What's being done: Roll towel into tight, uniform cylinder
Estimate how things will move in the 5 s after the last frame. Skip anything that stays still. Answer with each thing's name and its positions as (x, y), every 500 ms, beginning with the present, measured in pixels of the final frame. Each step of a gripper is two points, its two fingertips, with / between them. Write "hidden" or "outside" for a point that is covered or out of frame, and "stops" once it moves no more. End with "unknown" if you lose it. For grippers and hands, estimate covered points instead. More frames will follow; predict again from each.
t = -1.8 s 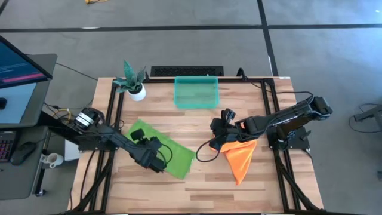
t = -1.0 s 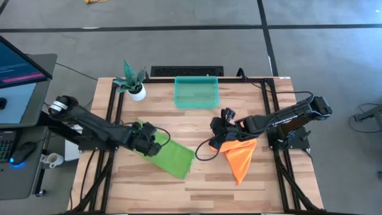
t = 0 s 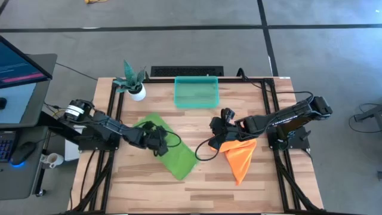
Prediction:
green towel: (166, 145) (169, 144) (171, 143) (169, 148) (168, 151) (167, 150) (167, 150) (169, 150) (172, 152) (175, 154) (175, 154)
robot's left gripper: (164, 137)/(164, 137) (173, 135)/(173, 135) (183, 161)/(183, 161) (173, 180)/(173, 180) (165, 170)/(165, 170) (168, 140)/(168, 140) (171, 136)/(172, 136) (172, 138)/(172, 138) (183, 145)/(183, 146) (184, 145)/(184, 145) (181, 163)/(181, 163)

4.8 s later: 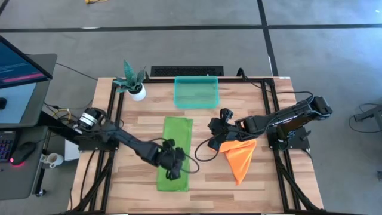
green towel: (175, 154) (175, 154) (176, 153) (176, 153) (176, 153) (176, 152) (177, 149) (178, 147) stops
robot's left gripper: (182, 160)/(182, 160) (182, 161)/(182, 161) (186, 147)/(186, 147) (184, 137)/(184, 137) (182, 128)/(182, 128) (181, 121)/(181, 121) (186, 130)/(186, 130) (186, 134)/(186, 134) (188, 132)/(188, 132) (182, 148)/(182, 148) (174, 169)/(174, 169)
robot's right gripper: (208, 126)/(208, 125) (207, 126)/(208, 125) (207, 126)/(208, 125) (207, 126)/(208, 125) (208, 131)/(208, 129) (209, 142)/(210, 140) (211, 150)/(212, 148) (211, 150)/(212, 148) (211, 150)/(212, 148) (206, 153)/(207, 151) (199, 169)/(199, 167)

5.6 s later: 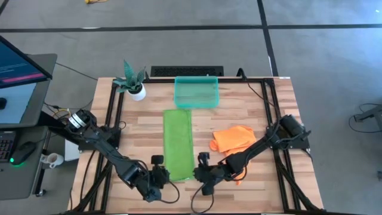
green towel: (179, 145) (179, 145) (179, 145) (179, 145) (178, 145) (179, 145) (181, 145) (181, 147) (180, 153) (181, 150) (182, 148)
robot's left gripper: (170, 175)/(169, 181) (168, 177)/(167, 184) (169, 176)/(167, 183) (169, 175)/(167, 182) (173, 175)/(172, 177) (173, 176)/(172, 176) (171, 177)/(171, 177) (169, 177)/(169, 177) (164, 181)/(164, 181) (165, 160)/(165, 160) (168, 143)/(168, 143)
robot's right gripper: (193, 175)/(193, 171) (193, 179)/(190, 170) (190, 183)/(188, 174) (191, 180)/(188, 172) (192, 178)/(191, 172) (193, 177)/(193, 176) (194, 178)/(194, 177) (194, 177)/(194, 176) (192, 187)/(192, 187) (190, 160)/(190, 160) (190, 144)/(190, 144)

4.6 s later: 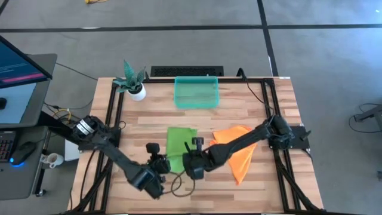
green towel: (181, 150) (182, 147) (182, 146) (182, 145) (182, 144) stops
robot's left gripper: (165, 155)/(165, 155) (168, 142)/(168, 142) (167, 141)/(167, 142) (160, 142)/(161, 144) (157, 149)/(158, 152) (157, 150)/(159, 152) (157, 150)/(158, 153) (162, 152)/(163, 155) (169, 137)/(170, 139) (173, 129)/(173, 130) (178, 130)/(178, 130)
robot's right gripper: (190, 156)/(190, 156) (190, 144)/(190, 143) (191, 142)/(191, 142) (190, 136)/(190, 136) (187, 132)/(187, 132) (187, 131)/(188, 128) (189, 125)/(191, 118) (203, 127)/(204, 120) (202, 136)/(203, 130) (197, 128)/(199, 123) (194, 127)/(195, 127)

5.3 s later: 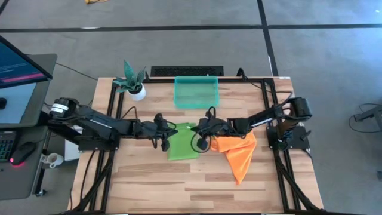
robot's left gripper: (178, 132)/(178, 132) (178, 129)/(178, 129) (176, 128)/(176, 128) (172, 127)/(172, 127) (172, 126)/(172, 126) (171, 130)/(171, 130) (170, 143)/(170, 143) (176, 153)/(176, 153) (178, 153)/(178, 153) (177, 149)/(177, 151) (178, 152)/(179, 158)
robot's right gripper: (190, 129)/(190, 129) (188, 130)/(188, 130) (192, 124)/(192, 124) (192, 124)/(192, 124) (192, 124)/(192, 124) (194, 123)/(195, 123) (200, 131)/(201, 130) (200, 145)/(200, 144) (200, 152)/(200, 149) (199, 154)/(200, 146) (198, 153)/(199, 143)

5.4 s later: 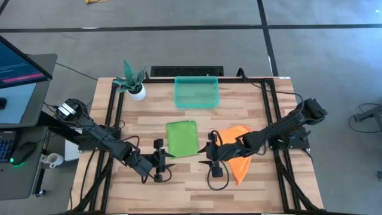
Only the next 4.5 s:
green towel: (183, 139) (183, 139) (183, 139) (183, 139) (183, 139) (183, 139) (183, 140) (183, 140) (184, 142) (186, 148)
robot's left gripper: (176, 158)/(176, 164) (176, 156)/(175, 162) (171, 154)/(172, 159) (173, 153)/(174, 158) (173, 150)/(174, 159) (173, 152)/(174, 161) (174, 151)/(174, 160) (172, 150)/(173, 158) (173, 156)/(173, 158) (172, 162)/(172, 163)
robot's right gripper: (198, 163)/(197, 154) (196, 166)/(194, 157) (197, 165)/(196, 157) (194, 162)/(193, 154) (193, 158)/(193, 151) (194, 157)/(193, 151) (195, 154)/(195, 148) (196, 154)/(196, 148) (196, 157)/(196, 156) (196, 166)/(196, 166)

